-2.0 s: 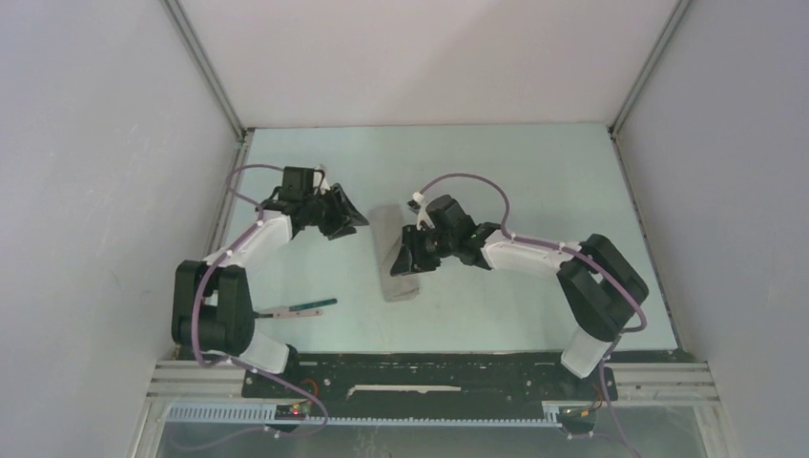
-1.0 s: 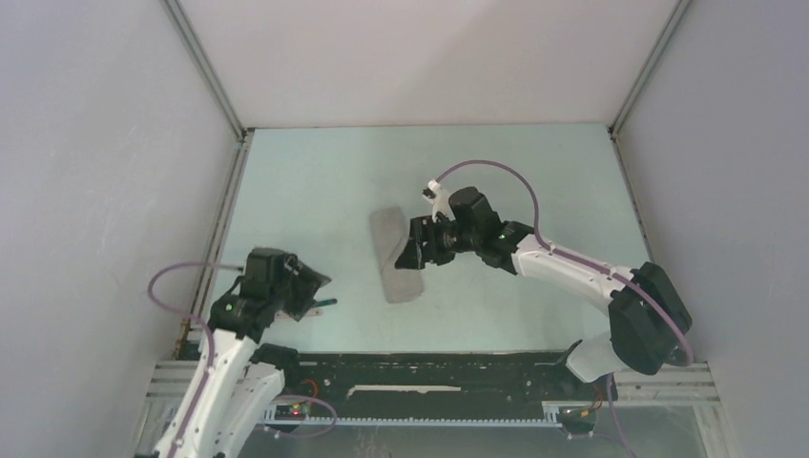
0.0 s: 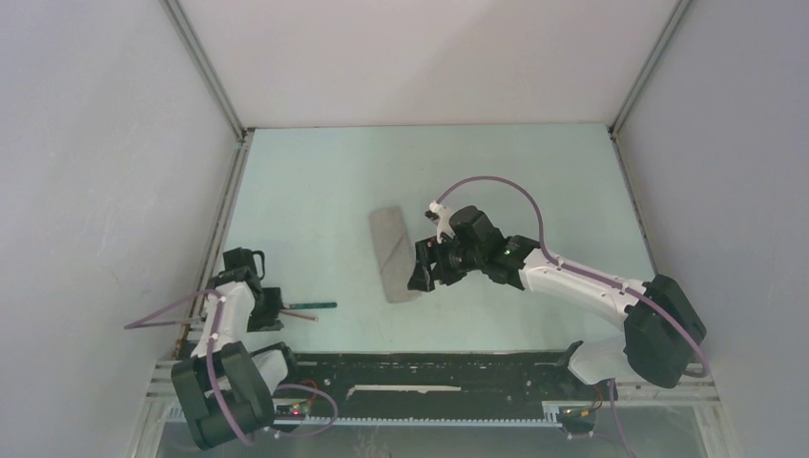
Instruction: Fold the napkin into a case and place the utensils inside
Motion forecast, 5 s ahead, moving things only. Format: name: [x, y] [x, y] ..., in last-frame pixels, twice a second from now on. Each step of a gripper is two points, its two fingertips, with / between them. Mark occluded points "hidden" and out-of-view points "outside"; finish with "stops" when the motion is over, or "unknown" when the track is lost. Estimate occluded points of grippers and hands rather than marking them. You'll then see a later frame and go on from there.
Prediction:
pink-handled fork: [276, 310] [274, 307] [276, 298] [328, 273] [373, 266] [404, 279] [409, 285] [409, 288] [406, 284] [403, 271] [404, 267]
robot's left gripper: [279, 327]/[279, 309] [279, 311]/[279, 308] [275, 295]/[275, 295] [355, 254]/[355, 254] [373, 262]/[373, 262] [401, 273]/[401, 273] [405, 280]/[405, 280] [406, 283]/[406, 283] [342, 215]/[372, 245] [315, 213]/[343, 205] [355, 238]/[369, 225]
robot's right gripper: [409, 286]/[429, 278] [409, 286]/[429, 277] [419, 279]/[440, 270] [436, 235]/[456, 227] [455, 219]/[466, 235] [430, 290]/[444, 283] [418, 302]/[432, 289] [416, 300]/[417, 299] [410, 299]/[410, 299] [409, 291]/[409, 291] [410, 290]/[410, 290]

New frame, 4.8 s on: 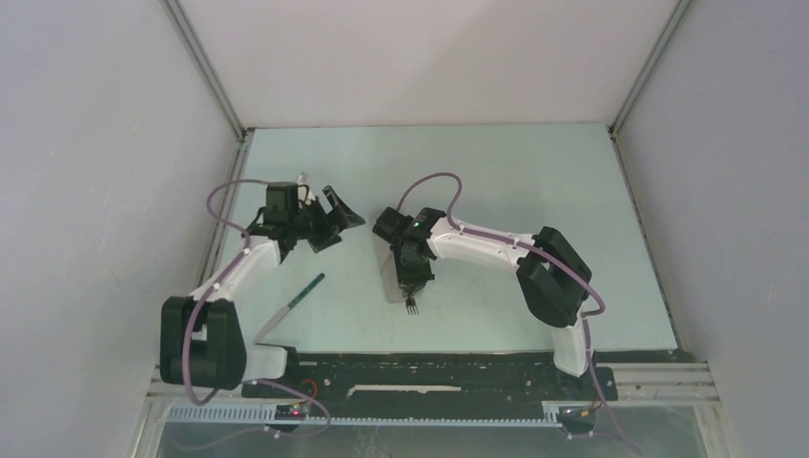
pink-handled fork: [404, 271] [403, 263] [403, 261] [401, 260] [398, 252] [396, 244] stops
green-handled knife: [289, 307] [289, 307] [289, 307] [289, 307] [289, 307] [289, 307] [289, 307] [289, 307] [289, 307] [289, 307] [302, 291]
robot's left gripper: [341, 237]/[362, 220] [367, 233]/[376, 225] [377, 212]/[383, 205] [385, 218]/[389, 213] [384, 220]/[388, 216] [384, 220]/[388, 216] [384, 220]/[388, 216] [383, 222]/[388, 216] [319, 214]/[350, 203] [283, 283]/[318, 283] [303, 290]/[309, 290]
robot's right gripper: [411, 292]/[411, 292] [409, 284]/[409, 284] [409, 282]/[409, 282] [407, 283]/[407, 283] [403, 269]/[403, 269] [402, 259]/[402, 259] [405, 255]/[405, 255] [406, 256]/[414, 253] [424, 263]/[445, 258] [431, 282]/[447, 275] [441, 278]/[456, 271]

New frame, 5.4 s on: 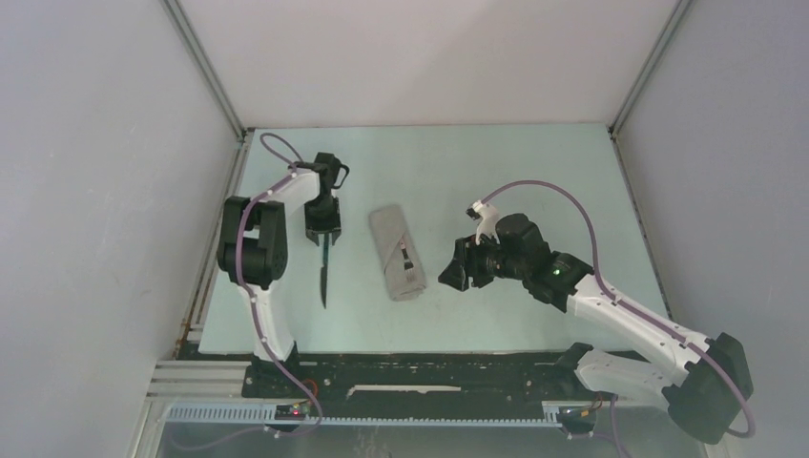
green-handled knife: [325, 262] [325, 262] [325, 262] [326, 267] [383, 285] [396, 288] [401, 286] [398, 274] [395, 263] stops
robot's left gripper: [319, 244]/[332, 243] [309, 270]/[327, 268] [322, 258]/[332, 256] [328, 265]/[328, 265] [388, 280]/[388, 280] [409, 298]/[409, 298] [402, 283]/[402, 283] [397, 265]/[397, 265] [391, 257]/[391, 257] [393, 248]/[393, 248] [387, 255]/[394, 253]
robot's right gripper: [440, 278]/[455, 271] [438, 279]/[452, 273] [438, 279]/[452, 273] [441, 277]/[455, 271] [449, 276]/[464, 270] [453, 270]/[480, 262] [470, 262]/[499, 257] stops

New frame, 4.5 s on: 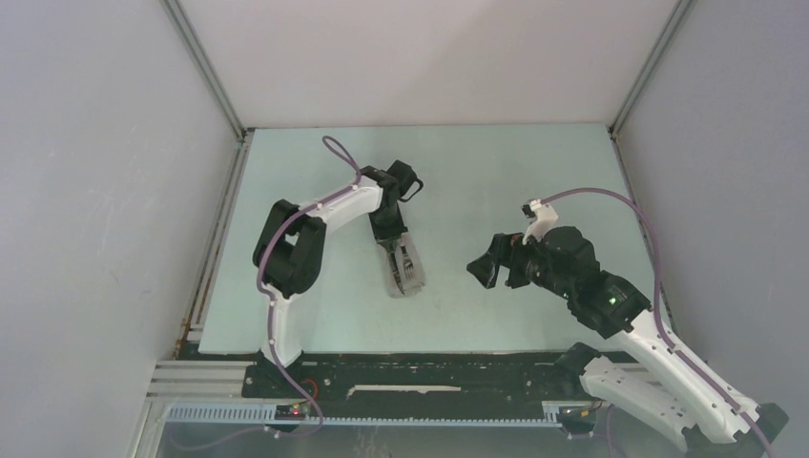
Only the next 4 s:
robot's left gripper: [392, 248]/[392, 248] [386, 257]/[394, 255] [388, 269]/[401, 266] [392, 273]/[401, 271] [392, 276]/[400, 274] [392, 270]/[394, 269] [393, 257]/[395, 256] [386, 257]/[398, 254] [386, 264]/[401, 259]

